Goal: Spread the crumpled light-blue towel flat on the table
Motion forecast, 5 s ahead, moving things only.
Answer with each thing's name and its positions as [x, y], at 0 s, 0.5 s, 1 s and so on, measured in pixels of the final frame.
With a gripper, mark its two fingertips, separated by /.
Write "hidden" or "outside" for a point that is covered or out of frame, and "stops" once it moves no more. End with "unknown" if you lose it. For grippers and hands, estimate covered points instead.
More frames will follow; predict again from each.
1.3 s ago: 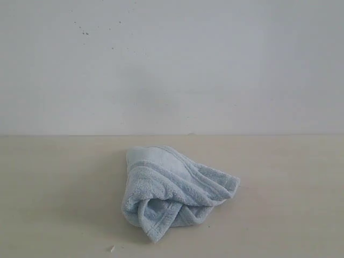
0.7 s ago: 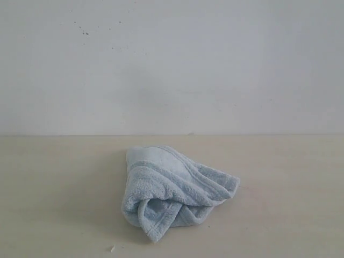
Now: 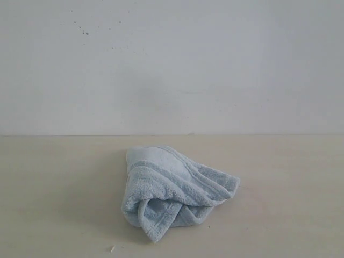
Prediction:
light-blue towel: [171, 189] [171, 189] [171, 189] [171, 189] [171, 189] [170, 189] [170, 187] [209, 165] [257, 146] [265, 143] [253, 146]
robot's left gripper: outside outside outside [29, 155]/[30, 154] [85, 139]/[89, 138] [107, 156]/[122, 152] [120, 151]/[129, 146] [123, 146]/[128, 141] [122, 144]/[128, 140] [161, 153]/[170, 158] [179, 115]/[197, 124]
robot's right gripper: outside outside outside outside [238, 154]/[254, 150] [198, 186]/[214, 180] [204, 160]/[205, 160] [230, 96]/[232, 95] [287, 58]/[289, 57] [297, 39]/[299, 39] [284, 42]/[286, 41]

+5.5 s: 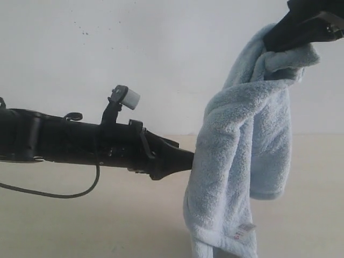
light-blue towel: [243, 148] [246, 150] [247, 156] [248, 157] [247, 139] [242, 155] [240, 165] [238, 156] [236, 152] [237, 146] [226, 146]
robot's left gripper: [180, 149]/[198, 161] [232, 175]/[247, 193] [233, 163]/[243, 174] [220, 174]/[232, 189] [226, 182]/[237, 197] [200, 167]/[213, 182] [181, 147]/[194, 162] [182, 159]/[200, 177] [189, 160]/[190, 162] [168, 142]/[172, 147] [174, 130]/[186, 150]
robot's right gripper: [268, 44]/[270, 44] [267, 44]/[269, 44] [275, 40]/[277, 39] [266, 60]/[267, 59] [263, 36]/[265, 35] [264, 64]/[265, 63] [266, 62]/[268, 61] [260, 58]/[261, 57] [260, 58]/[261, 57] [267, 46]/[268, 45] [236, 38]/[238, 37]

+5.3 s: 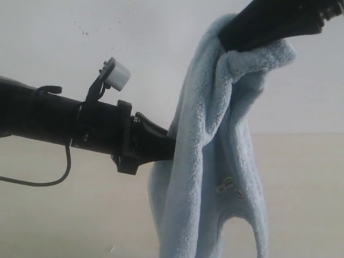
light-blue towel: [214, 149] [201, 143] [182, 134] [146, 133] [109, 163] [73, 190] [69, 198] [67, 202] [67, 202] [66, 203] [71, 206]
robot's left gripper: [181, 143]/[187, 153] [152, 130]/[153, 132] [108, 78]/[110, 80] [45, 30]/[47, 32] [28, 66]/[30, 69] [14, 81]/[15, 83] [10, 92]/[11, 94] [9, 97]/[10, 100] [9, 97]/[10, 100] [9, 97]/[10, 100] [8, 101]/[10, 103]
robot's right gripper: [226, 43]/[227, 42] [249, 60]/[250, 59] [257, 64]/[259, 63] [253, 61]/[255, 60] [230, 167]/[233, 166] [241, 223]/[261, 205] outside/[247, 255] outside outside outside outside

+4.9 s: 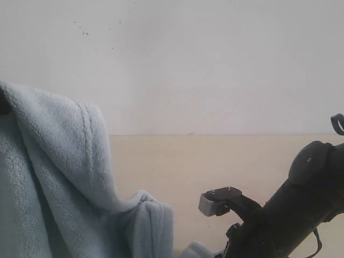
light-blue towel: [66, 203] [90, 217] [118, 231] [164, 245] [177, 254] [176, 250] [170, 237] [154, 201] [156, 207] stops
robot's left gripper: [8, 99]/[10, 102] [6, 110]/[7, 113] outside outside outside outside [7, 190]/[10, 191] [4, 137]/[42, 142] outside/[29, 144] outside/[25, 167] outside/[21, 155]
robot's right gripper: outside outside [317, 172]/[322, 170] outside outside outside [314, 162]/[318, 160] [257, 109]/[283, 97] [282, 137]/[282, 137] [291, 195]/[292, 194] [293, 222]/[293, 222]

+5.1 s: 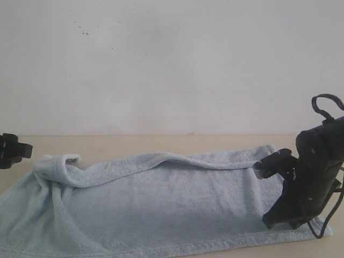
light-blue towel: [156, 207] [159, 215] [161, 222] [161, 222] [161, 223] [161, 223] [161, 223] [160, 226] [164, 231] stops
robot's left gripper: outside/[21, 156] outside/[20, 156] outside/[22, 159] outside/[17, 203] [13, 208]/[15, 208] [7, 222]/[9, 222] [9, 237]/[11, 238] outside outside outside outside/[19, 170]
robot's right gripper: [293, 225]/[294, 225] [304, 247]/[304, 247] outside outside outside outside outside outside outside outside outside

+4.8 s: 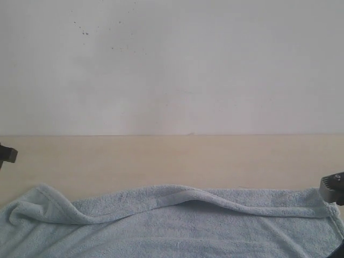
light-blue towel: [164, 231] [164, 231] [164, 231] [163, 230] [163, 229] [163, 229] [163, 229] [163, 229] [163, 229] [164, 229] [173, 221]
robot's left gripper: outside/[1, 165] [23, 177]/[45, 179] [39, 192]/[48, 193] [16, 188]/[19, 188] [4, 189]/[7, 189] stops
robot's right gripper: outside outside outside [335, 257]/[335, 257] [340, 197]/[340, 197] [311, 211]/[331, 210] [301, 206]/[318, 206] [304, 211]/[331, 210] [304, 217]/[324, 216] [310, 212]/[313, 212] [306, 162]/[309, 162]

